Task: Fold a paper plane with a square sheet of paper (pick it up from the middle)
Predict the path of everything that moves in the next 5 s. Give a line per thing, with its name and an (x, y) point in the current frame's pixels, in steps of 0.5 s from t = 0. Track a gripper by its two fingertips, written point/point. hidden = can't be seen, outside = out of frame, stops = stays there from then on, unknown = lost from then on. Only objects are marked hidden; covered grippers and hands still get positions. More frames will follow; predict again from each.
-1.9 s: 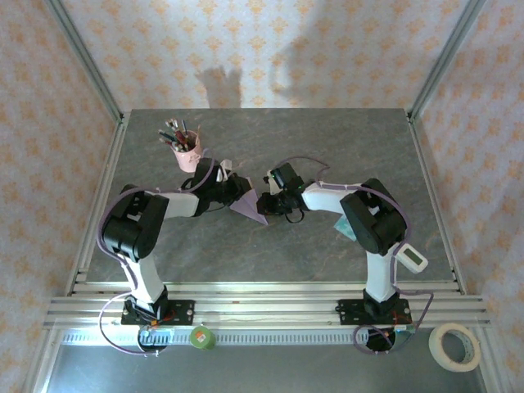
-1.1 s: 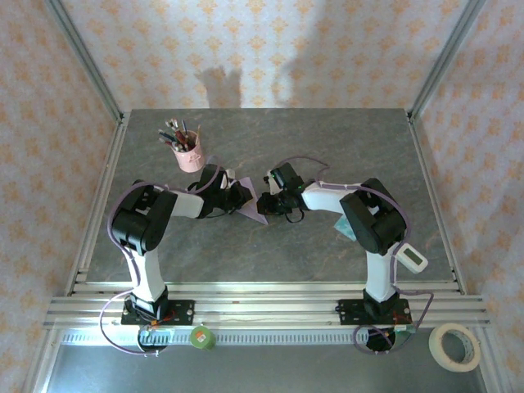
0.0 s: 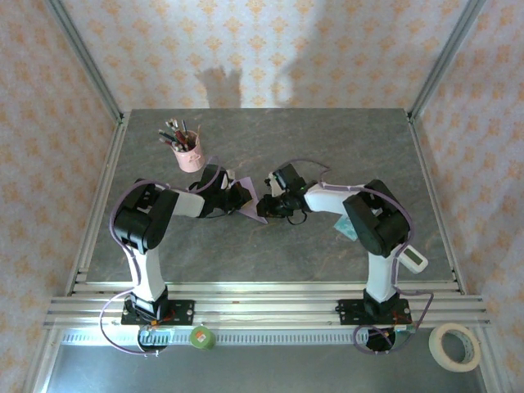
robot's right gripper: (258, 214)/(263, 214) (261, 215)/(265, 215) (256, 205)/(257, 206) (253, 210)/(253, 210) (254, 212)/(254, 212) (259, 218)/(259, 218) (263, 221)/(263, 221) (260, 217)/(262, 217) (261, 216)/(268, 215) (262, 220)/(268, 219) (264, 220)/(268, 220)

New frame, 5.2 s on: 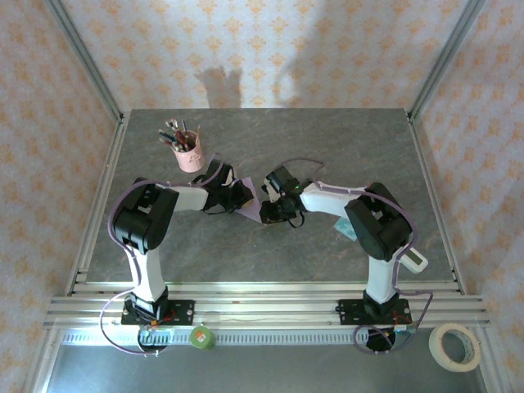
robot's right gripper: (264, 220)/(268, 219) (259, 216)/(268, 214) (262, 219)/(267, 218) (263, 219)/(266, 218) (263, 219)/(267, 218) (262, 219)/(267, 217) (257, 215)/(259, 215) (258, 217)/(259, 217) (261, 217)/(262, 217) (272, 228)/(273, 227) (265, 211)/(268, 211)

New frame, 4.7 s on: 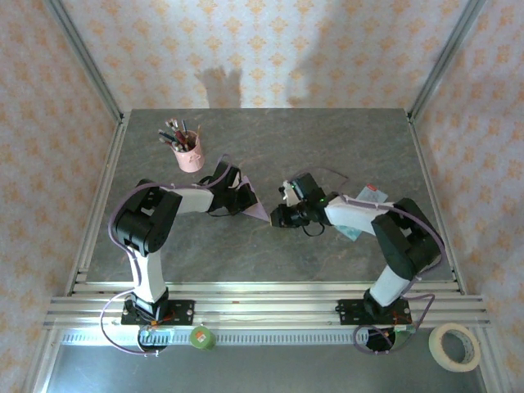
purple folded paper: (246, 197) (246, 197) (246, 197) (246, 197) (246, 197) (246, 196) (246, 196) (247, 194) (248, 194) (247, 193) (244, 178)
robot's left gripper: (255, 204)/(255, 203) (255, 203)/(256, 203) (256, 203)/(257, 202) (254, 199)/(256, 198) (246, 194)/(248, 193) (229, 180)/(231, 179) (226, 178)/(228, 177) (216, 180)/(223, 175) (219, 190)/(227, 182) (218, 190)/(228, 181) (226, 179)/(234, 168)
robot's right gripper: (272, 222)/(276, 222) (263, 210)/(264, 210) (260, 212)/(260, 212) (261, 212)/(261, 212) (262, 212)/(262, 212) (263, 213)/(263, 213) (263, 212)/(263, 212) (257, 196)/(263, 196) (251, 183)/(259, 183) (252, 188)/(254, 188) (251, 166)/(251, 167)

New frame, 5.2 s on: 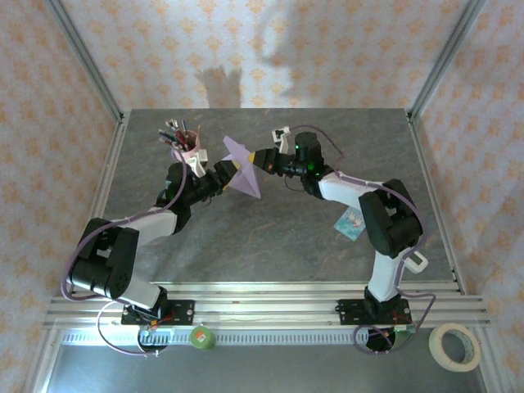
purple folded paper: (242, 168) (241, 167) (239, 166) (233, 162) (215, 156) (224, 167) (233, 174) (242, 181) (249, 187) (250, 190) (251, 193)
robot's left gripper: (233, 175)/(239, 166) (244, 168)/(246, 165) (244, 166)/(245, 165) (236, 164)/(236, 164) (223, 167)/(224, 167) (229, 184)/(230, 184) (237, 192)/(240, 194) (252, 198)/(263, 200) (250, 198)/(262, 197) (235, 194)/(244, 191) (229, 197)/(235, 194)
robot's right gripper: (249, 159)/(249, 159) (249, 158)/(249, 158) (249, 157)/(250, 158) (274, 149)/(277, 153) (292, 150)/(298, 155) (311, 153)/(320, 160) (312, 154)/(321, 161) (311, 155)/(320, 163) (305, 158)/(313, 166) (302, 159)/(310, 166) (289, 169)/(297, 177)

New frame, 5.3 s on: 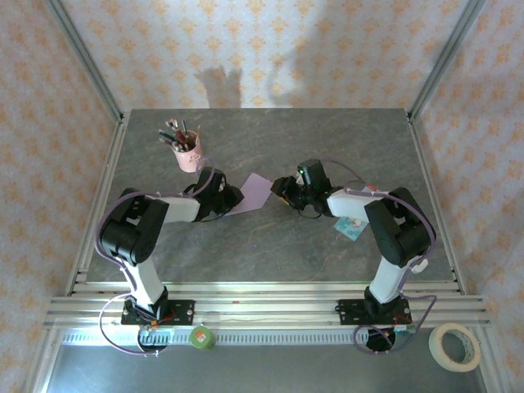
purple folded paper: (251, 195) (255, 196) (258, 197) (258, 197) (258, 194) (267, 188) (272, 188) (272, 189) (271, 191) (268, 192) (264, 192)
robot's left gripper: (238, 201)/(242, 197) (245, 205)/(247, 202) (245, 205)/(247, 202) (245, 205)/(247, 202) (244, 202)/(248, 197) (249, 195)/(263, 196) (255, 196)/(268, 203) (259, 198)/(269, 208) (260, 201)/(267, 209) (263, 204)/(264, 205) (257, 207)/(258, 207)
robot's right gripper: (272, 189)/(280, 196) (267, 206)/(272, 212) (266, 206)/(270, 211) (265, 205)/(268, 208) (267, 202)/(267, 202) (277, 194)/(277, 194) (280, 193)/(280, 193) (279, 194)/(279, 194) (279, 194)/(279, 194) (279, 191)/(282, 196) (284, 180)/(293, 191)

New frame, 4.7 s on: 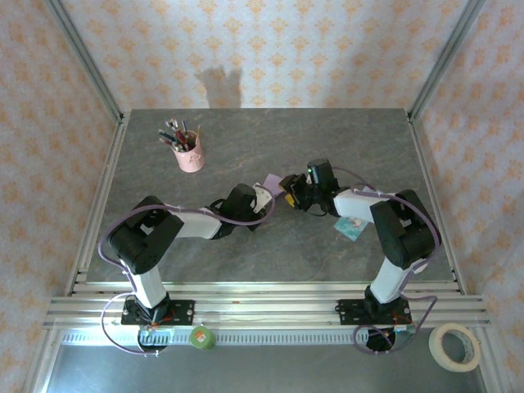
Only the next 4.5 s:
robot's right gripper: (280, 186)/(286, 196) (284, 182)/(295, 192) (275, 186)/(291, 191) (274, 195)/(291, 198) stops

